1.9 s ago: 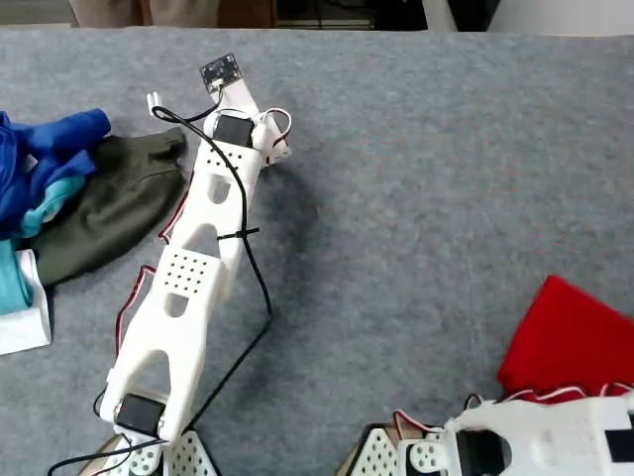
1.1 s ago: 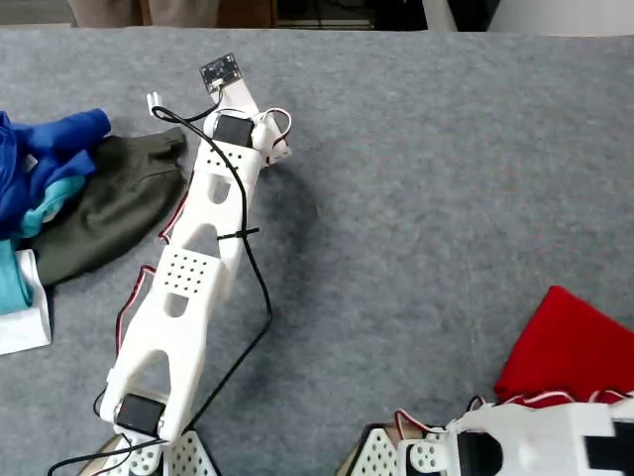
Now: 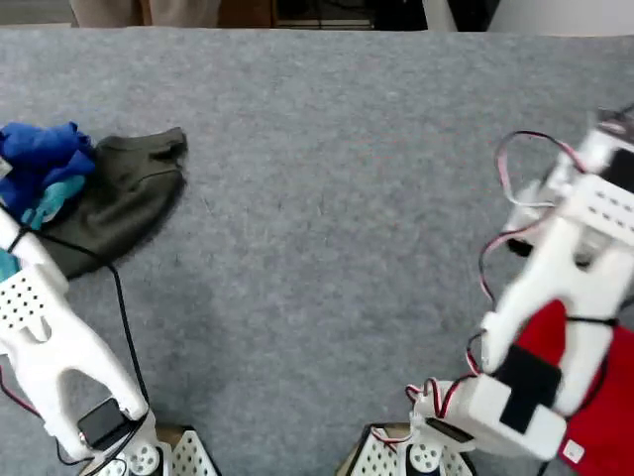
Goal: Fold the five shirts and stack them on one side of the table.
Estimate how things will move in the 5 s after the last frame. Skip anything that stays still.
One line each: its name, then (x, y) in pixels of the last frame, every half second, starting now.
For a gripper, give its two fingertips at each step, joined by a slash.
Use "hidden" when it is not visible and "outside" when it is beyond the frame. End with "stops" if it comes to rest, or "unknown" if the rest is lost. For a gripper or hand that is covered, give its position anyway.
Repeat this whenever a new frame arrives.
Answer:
royal blue shirt: (30, 169) (28, 169) (77, 127) (165, 163) (263, 217) (282, 230) (282, 230) (283, 230) (284, 230) (304, 218) (328, 203)
left gripper: (4, 193)/(18, 171) (2, 190)/(7, 184) (73, 121)/(80, 120) (193, 159)/(200, 161) (325, 225)/(332, 228) (272, 198)/(317, 213) outside outside outside outside outside
right gripper: (550, 260)/(523, 246) (525, 243)/(495, 234) (506, 212)/(486, 207) (504, 193)/(488, 190) (506, 178)/(492, 175) (450, 153)/(436, 154) (257, 174)/(241, 185) (212, 178)/(200, 188) (205, 178)/(199, 183) (302, 178)/(295, 180) (424, 179)/(416, 177)

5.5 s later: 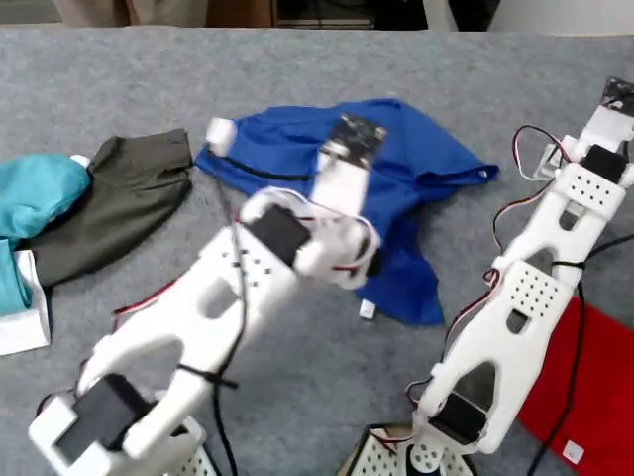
royal blue shirt: (353, 188) (345, 185) (325, 181) (307, 182) (305, 182) (304, 182) (299, 180) (292, 177) (286, 173) stops
left gripper: (335, 270)/(362, 283) (326, 244)/(338, 250) (264, 212)/(270, 215) (184, 181)/(203, 184) (236, 198)/(259, 205) (283, 262)/(305, 278) (252, 248)/(270, 261) (204, 212)/(217, 219) (156, 177)/(164, 177) (138, 161)/(152, 159) (128, 151)/(149, 147)

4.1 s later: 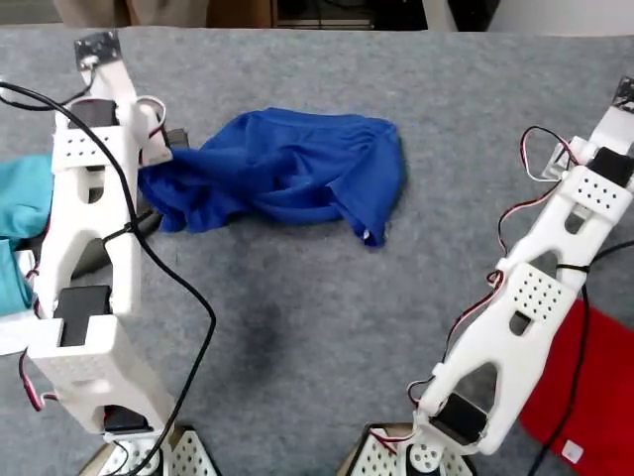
royal blue shirt: (284, 173) (283, 172) (282, 172) (282, 172) (282, 172) (282, 172) (282, 172) (282, 172) (280, 171) (268, 170) (256, 168)
left gripper: (147, 170)/(154, 169) (136, 159)/(151, 157) (126, 149)/(149, 145) (169, 195)/(192, 201) (170, 215)/(190, 217) (166, 214)/(179, 213) (166, 215)/(173, 213) (171, 208)/(177, 207) (170, 202)/(176, 200) (147, 197)/(153, 195) (124, 192)/(130, 190)
right gripper: (554, 182)/(544, 177) (554, 182)/(544, 177) (554, 182)/(544, 177) (554, 182)/(544, 177) (554, 182)/(544, 177) (554, 182)/(544, 177) (554, 182)/(544, 177) (554, 182)/(544, 177) (541, 179)/(531, 174) (477, 160)/(468, 161) (414, 142)/(406, 148)

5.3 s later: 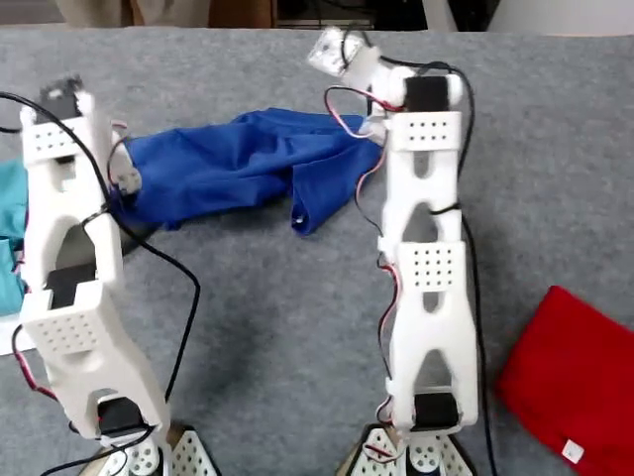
left gripper: (119, 198)/(125, 196) (136, 234)/(142, 232) stops
right gripper: (378, 134)/(373, 144) (339, 151)/(340, 172) (334, 163)/(337, 187) (319, 169)/(323, 191) (313, 177)/(318, 197) (315, 182)/(320, 197) (309, 182)/(313, 194) (305, 178)/(308, 188) (303, 172)/(305, 180) (306, 172)/(309, 181) (311, 173)/(314, 184)

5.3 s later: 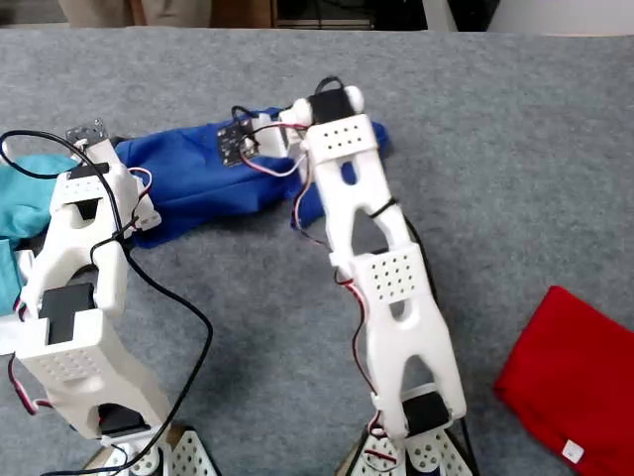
royal blue shirt: (252, 172) (252, 172) (252, 172) (252, 172) (252, 172) (252, 172) (254, 173) (259, 173) (265, 177) stops
right gripper: (314, 174)/(317, 185) (318, 172)/(321, 190) (314, 173)/(317, 186) (313, 171)/(314, 179) (309, 175)/(311, 183) (315, 180)/(317, 188) (331, 179)/(333, 188) (360, 180)/(362, 202) (381, 203)/(382, 231) (393, 221)/(393, 253) (385, 231)/(385, 261)

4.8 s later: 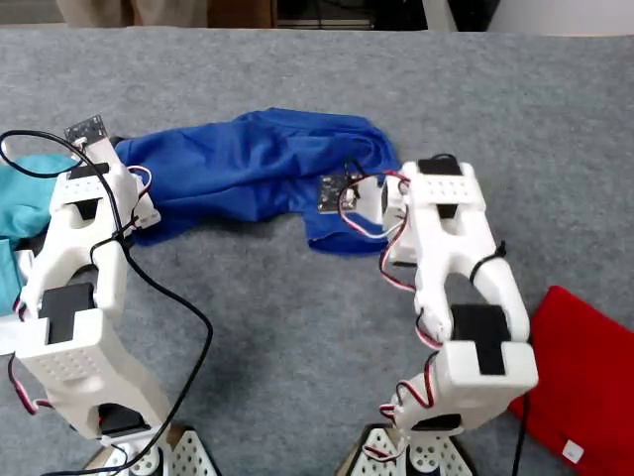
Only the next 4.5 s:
royal blue shirt: (267, 178) (267, 178) (267, 178) (267, 178) (267, 178) (267, 178) (275, 167) (295, 148) (329, 201) (345, 286)
left gripper: (135, 232)/(141, 230) (135, 232)/(141, 230) (135, 232)/(141, 230) (135, 232)/(141, 230) (135, 232)/(141, 230) (135, 232)/(141, 230) (134, 201)/(140, 198) (132, 123)/(139, 118) (25, 101)/(37, 97) (46, 197)/(56, 193)
right gripper: (385, 230)/(385, 262) (383, 232)/(383, 260) (381, 238)/(381, 258) (382, 242)/(382, 253) (383, 240)/(383, 247) (385, 232)/(385, 239) (413, 174)/(412, 182) (474, 94)/(472, 103) (630, 174)/(622, 180) (632, 260)/(625, 267)

